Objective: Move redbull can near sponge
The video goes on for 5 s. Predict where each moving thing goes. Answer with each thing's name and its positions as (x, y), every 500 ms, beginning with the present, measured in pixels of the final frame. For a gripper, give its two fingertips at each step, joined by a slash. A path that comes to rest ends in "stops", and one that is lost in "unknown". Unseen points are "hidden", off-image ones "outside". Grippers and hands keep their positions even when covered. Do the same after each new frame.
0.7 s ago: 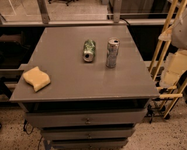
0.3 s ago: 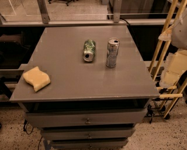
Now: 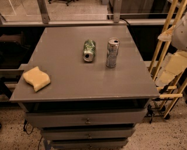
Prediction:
silver Red Bull can: (112, 53) (112, 53) (112, 53) (112, 53) (112, 53) (112, 53) (112, 53) (112, 53) (111, 51) (111, 45) (108, 41)
robot gripper with yellow fingers: (158, 85)/(158, 38) (146, 69)/(153, 32) (136, 63)/(146, 31) (127, 62)/(139, 32) (117, 61)/(132, 33) (109, 59)/(125, 33) (105, 58)/(119, 34) (103, 55)/(113, 38) (104, 49)/(111, 38) (105, 42)/(111, 31) (101, 39)/(108, 27)

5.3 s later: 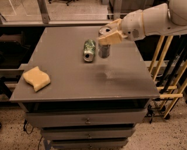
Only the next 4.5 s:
silver Red Bull can: (105, 42) (81, 50) (67, 55) (60, 58) (52, 62) (51, 62) stops
robot gripper with yellow fingers: (98, 40)/(105, 27) (73, 49)/(79, 34) (60, 54)/(65, 39) (52, 57)/(57, 42) (44, 60)/(49, 45) (43, 60)/(48, 46) (42, 61)/(47, 47) (43, 64)/(46, 46) (46, 72)/(46, 42) (48, 72)/(48, 42)

